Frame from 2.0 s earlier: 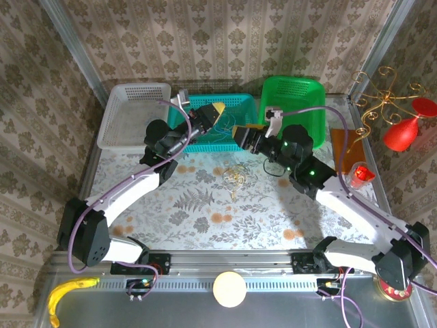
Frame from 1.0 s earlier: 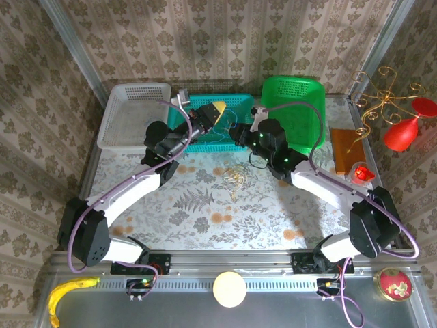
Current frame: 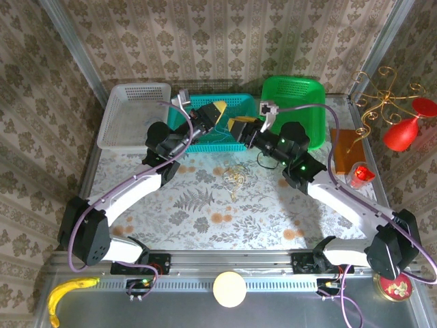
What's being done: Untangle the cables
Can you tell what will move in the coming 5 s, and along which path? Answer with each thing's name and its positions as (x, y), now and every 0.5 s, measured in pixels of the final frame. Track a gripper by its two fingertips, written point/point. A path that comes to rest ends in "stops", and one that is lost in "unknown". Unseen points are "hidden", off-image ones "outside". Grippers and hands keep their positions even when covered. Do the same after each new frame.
blue cable: (222, 126) (222, 126) (227, 130) (227, 126) (228, 125) (227, 126) (229, 126) (229, 125) (223, 117) (212, 110) (205, 109)
robot's left gripper: (225, 103)/(225, 103) (225, 103)/(225, 103) (224, 115)/(226, 111) (211, 138)/(217, 135) (209, 150)/(214, 146) (218, 153)/(223, 149) (225, 150)/(229, 147) (228, 149)/(230, 148) (198, 116)/(198, 116) (179, 65)/(179, 65) (164, 36)/(164, 36)
robot's right gripper: (230, 121)/(236, 119) (230, 120)/(230, 120) (236, 123)/(236, 123) (239, 117)/(239, 117) (238, 110)/(239, 110) (237, 110)/(237, 110) (236, 110)/(237, 110) (237, 110)/(237, 110) (249, 128)/(249, 128) (246, 165)/(247, 165) (242, 169)/(242, 169)

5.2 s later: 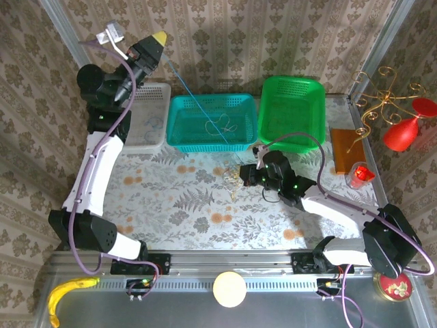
blue cable: (203, 110) (141, 92) (128, 101) (130, 115) (137, 129) stops
robot's left gripper: (163, 33)/(163, 33) (109, 12)/(109, 12) (70, 23)/(71, 23) (99, 57)/(102, 54) (115, 85)/(131, 76) (180, 143)/(198, 140) (196, 163)/(214, 160) (200, 164)/(219, 162) (201, 163)/(219, 161) (202, 161)/(220, 159) (205, 162)/(223, 160)
robot's right gripper: (240, 169)/(241, 169) (229, 165)/(242, 163) (231, 161)/(244, 158) (238, 158)/(251, 156) (247, 160)/(262, 159) (249, 175)/(260, 175) (248, 179)/(255, 180) (247, 176)/(253, 176) (245, 169)/(254, 169) (244, 172)/(246, 172) (237, 156)/(238, 156)

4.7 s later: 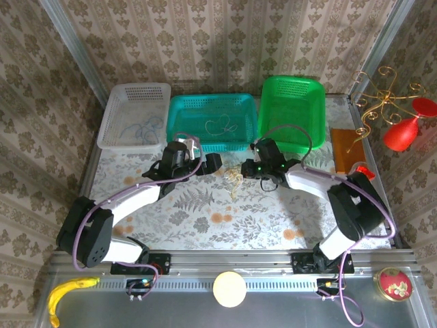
long white cable: (235, 175) (228, 174) (225, 172) (218, 154) (220, 143) (225, 144) (225, 153) (221, 150) (219, 138) (227, 124) (234, 129)
short yellow cable: (234, 175) (229, 171) (227, 166) stops
looped yellow cable: (234, 183) (227, 178) (223, 176) (216, 178) (210, 182) (208, 185) stops
short white cable: (233, 178) (226, 182) (226, 182) (220, 172) (219, 168) (228, 174) (232, 183) (228, 184) (219, 178) (207, 171) (209, 173)
robot's left gripper: (203, 161)/(220, 159) (208, 162)/(225, 161) (214, 166)/(229, 166) (212, 171)/(212, 171) (205, 175)/(205, 175) (204, 176)/(204, 176) (196, 169)/(209, 170) (216, 154)/(227, 159) (221, 161)/(224, 161) (215, 168)/(215, 168) (214, 167)/(214, 167)
robot's right gripper: (243, 169)/(243, 169) (236, 157)/(236, 157) (228, 155)/(228, 155) (228, 134)/(228, 134) (230, 131)/(231, 131) (242, 112)/(242, 112) (234, 134)/(234, 134) (228, 139)/(228, 139) (234, 113)/(234, 113) (243, 103)/(243, 103) (265, 94)/(265, 94)

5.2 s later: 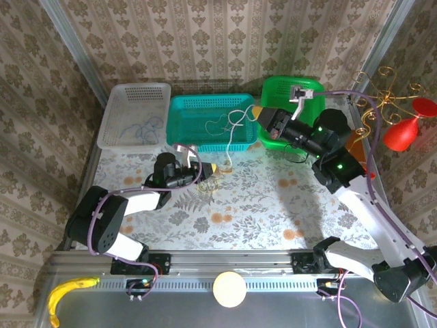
long white cable: (234, 135) (230, 125) (226, 126) (222, 126) (218, 127) (212, 111) (207, 95) (206, 91) (207, 89) (207, 88) (218, 119)
short white cable: (212, 174) (219, 176) (220, 176) (221, 177) (221, 178) (220, 182) (219, 187) stops
robot's left gripper: (212, 165)/(216, 165) (213, 162)/(218, 163) (223, 158)/(230, 161) (210, 170)/(221, 174) (224, 174)/(235, 180) (219, 188)/(223, 190) (212, 169)/(223, 173) (182, 158)/(199, 159) (171, 164)/(189, 162) stops
robot's right gripper: (254, 108)/(254, 108) (250, 91)/(250, 91) (236, 92)/(236, 92) (234, 93)/(234, 93) (228, 99)/(228, 99) (265, 42)/(265, 42) (224, 46)/(224, 45) (204, 50)/(204, 50) (200, 79)/(200, 79) (212, 41)/(212, 41) (214, 89)/(216, 89)

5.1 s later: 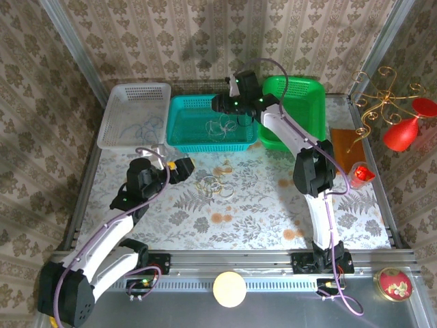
short yellow cable: (225, 167) (225, 167) (225, 167) (225, 166) (226, 163) (226, 160) (227, 158) (229, 157) (230, 156) (233, 155) (241, 153)
robot's left gripper: (174, 163)/(192, 159) (179, 158)/(196, 154) (183, 163)/(202, 159) (184, 166)/(204, 161) (186, 165)/(205, 161) (190, 164)/(209, 162) (210, 157)/(224, 155) (213, 150)/(226, 147) (220, 149)/(230, 148) (228, 147)/(228, 147) (234, 147)/(234, 146)
robot's right gripper: (214, 104)/(222, 104) (223, 113)/(236, 112) (238, 178)/(251, 177) (229, 169)/(240, 167) (231, 167)/(232, 167) (235, 156)/(236, 156) (234, 158)/(235, 158) (234, 157)/(234, 157) (234, 158)/(234, 158) (239, 156)/(239, 156) (255, 147)/(259, 149)

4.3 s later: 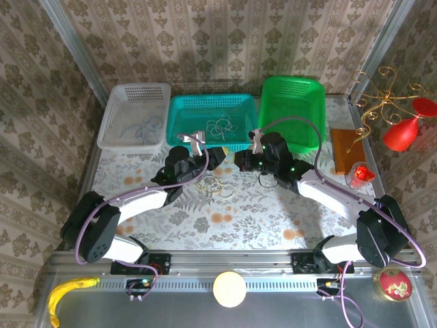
short yellow cable: (230, 156) (238, 154) (245, 152) (247, 150) (247, 148) (247, 145) (263, 120) (267, 107) (276, 112) (279, 115) (279, 116)
robot's left gripper: (226, 149)/(227, 149) (232, 147)/(232, 147) (235, 140)/(236, 140) (231, 138)/(231, 138) (230, 138)/(231, 137) (229, 136)/(229, 136) (222, 139)/(233, 138) (213, 146)/(227, 145) (205, 150)/(221, 150) (191, 161)/(209, 157) (185, 183)/(197, 180)
robot's right gripper: (234, 157)/(235, 157) (251, 147)/(254, 148) (255, 153)/(262, 157) (263, 154)/(271, 158) (255, 148)/(262, 152) (257, 145)/(258, 146) (282, 122)/(283, 122) (289, 103)/(289, 103) (282, 112)/(293, 114) (263, 118)/(275, 120) (236, 170)/(247, 169)

